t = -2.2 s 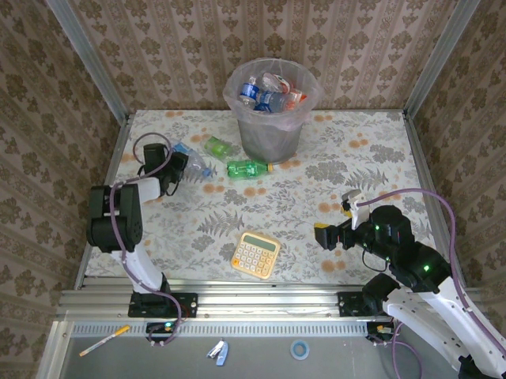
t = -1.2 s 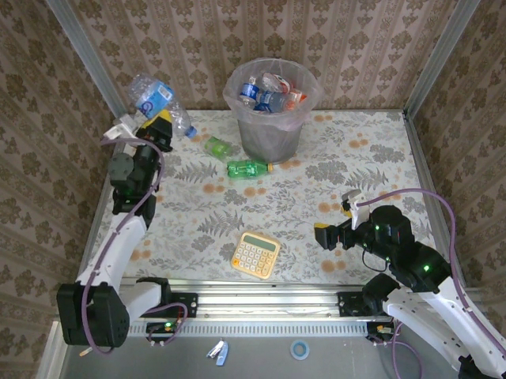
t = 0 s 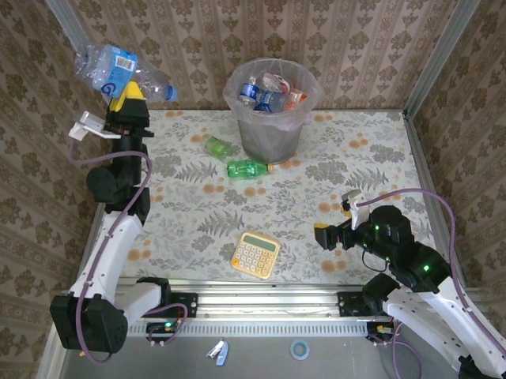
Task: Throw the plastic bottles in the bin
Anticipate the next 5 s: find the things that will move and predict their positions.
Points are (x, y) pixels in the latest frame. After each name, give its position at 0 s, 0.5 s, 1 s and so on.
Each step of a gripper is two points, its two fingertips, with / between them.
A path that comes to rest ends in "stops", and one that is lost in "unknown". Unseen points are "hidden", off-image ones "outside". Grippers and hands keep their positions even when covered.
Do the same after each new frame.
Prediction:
clear bottle with blue label: (124, 73) (131, 69) (142, 62) (182, 49) (271, 81) (252, 89) (248, 91) stops
robot's left gripper: (127, 84)/(130, 84) (134, 79)/(137, 79) (144, 73)/(147, 74) (179, 61)/(182, 62) (239, 55)/(265, 57) (208, 45)/(241, 47) (201, 63)/(234, 67) (169, 89)/(204, 96) (146, 143)/(182, 150) (142, 187)/(176, 193) (136, 200)/(170, 204)
robot's right gripper: (315, 224)/(341, 209) (315, 224)/(341, 209) (315, 224)/(341, 209) (315, 224)/(341, 209) (315, 224)/(341, 209) (315, 225)/(340, 210) (313, 225)/(338, 210) (284, 210)/(306, 194) (260, 198)/(278, 180) (240, 198)/(250, 175) (239, 190)/(246, 166)

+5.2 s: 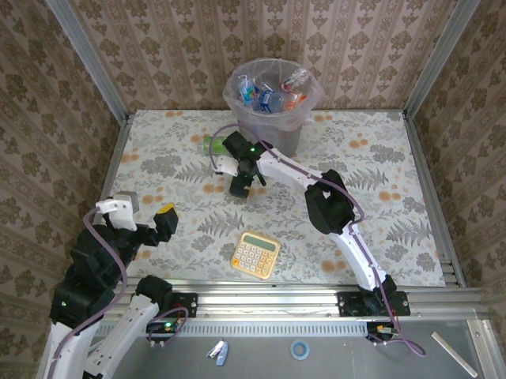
green bottle with yellow cap: hidden hidden (247, 169) (247, 171) (246, 178) (245, 160) (244, 127) (263, 90) (267, 86) (266, 87) (265, 91)
robot's left gripper: (137, 201)/(171, 204) (138, 201)/(172, 204) (140, 203)/(173, 206) (142, 204)/(175, 207) (143, 204)/(176, 207) (144, 204)/(176, 207) (141, 204)/(175, 206) (141, 204)/(174, 206) (143, 202)/(176, 204) (167, 179)/(197, 179) (170, 152)/(200, 150)
robot's right gripper: (239, 190)/(245, 166) (237, 190)/(244, 166) (238, 175)/(248, 151) (240, 179)/(250, 157) (244, 180)/(251, 168) (242, 194)/(249, 181) (235, 145)/(247, 129) (248, 100)/(268, 80) (257, 63)/(277, 49) (258, 90)/(283, 79) (284, 101)/(314, 85)

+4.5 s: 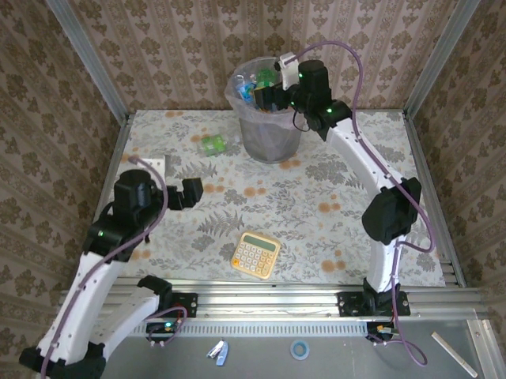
clear bottle with lime label: (217, 144) (217, 144) (217, 144) (217, 144) (217, 144) (217, 144) (217, 144) (217, 145) (216, 149) (208, 153) (195, 145)
robot's left gripper: (166, 179)/(197, 180) (171, 152)/(201, 150) (176, 153)/(200, 142) (194, 158)/(209, 138) (201, 159)/(212, 136) (208, 159)/(216, 135) (208, 158)/(214, 134) (207, 157)/(213, 134) (205, 160)/(212, 143) (203, 159)/(208, 147) (187, 145)/(194, 134)
robot's right gripper: (258, 89)/(283, 79) (283, 100)/(313, 84) (297, 149)/(324, 133) (305, 172)/(331, 157) (309, 178)/(336, 163) (313, 185)/(340, 169) (314, 191)/(340, 175) (317, 196)/(343, 180) (318, 198)/(345, 183) (321, 200)/(348, 184) (322, 201)/(349, 185)

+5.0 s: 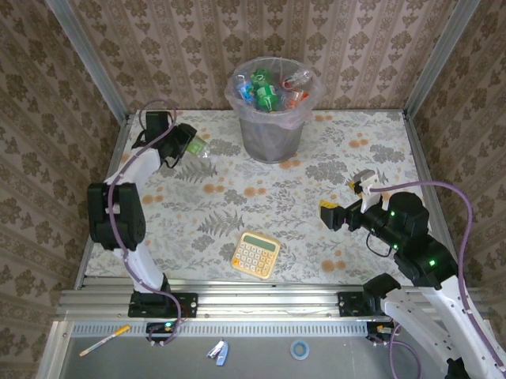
clear bottle with lime label: (195, 145) (179, 126) (169, 96) (233, 85) (290, 83) (305, 88) (291, 76) (282, 91) stops
robot's left gripper: (187, 144)/(193, 133) (164, 120)/(174, 112) (160, 90)/(174, 87) (214, 55)/(231, 64) (303, 76)/(317, 94) (309, 77)/(322, 95) (274, 58)/(301, 81) (234, 26)/(273, 46) (198, 67)/(238, 86) (170, 115)/(209, 129) (150, 151)/(188, 160)
robot's right gripper: (322, 201)/(349, 185) (322, 200)/(350, 184) (322, 200)/(350, 184) (323, 200)/(350, 184) (323, 200)/(350, 184) (323, 200)/(351, 184) (324, 203)/(352, 187) (324, 203)/(352, 187) (322, 200)/(350, 186) (316, 195)/(344, 184) (304, 176)/(331, 168)

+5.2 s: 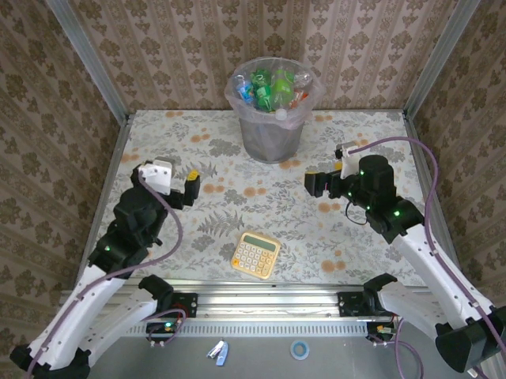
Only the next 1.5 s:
robot's left gripper: (156, 163)/(192, 171) (145, 195)/(175, 191) (141, 198)/(170, 193) (151, 182)/(179, 181)
robot's right gripper: (308, 173)/(335, 166) (340, 177)/(367, 182) (349, 181)/(377, 186) (342, 175)/(370, 177)

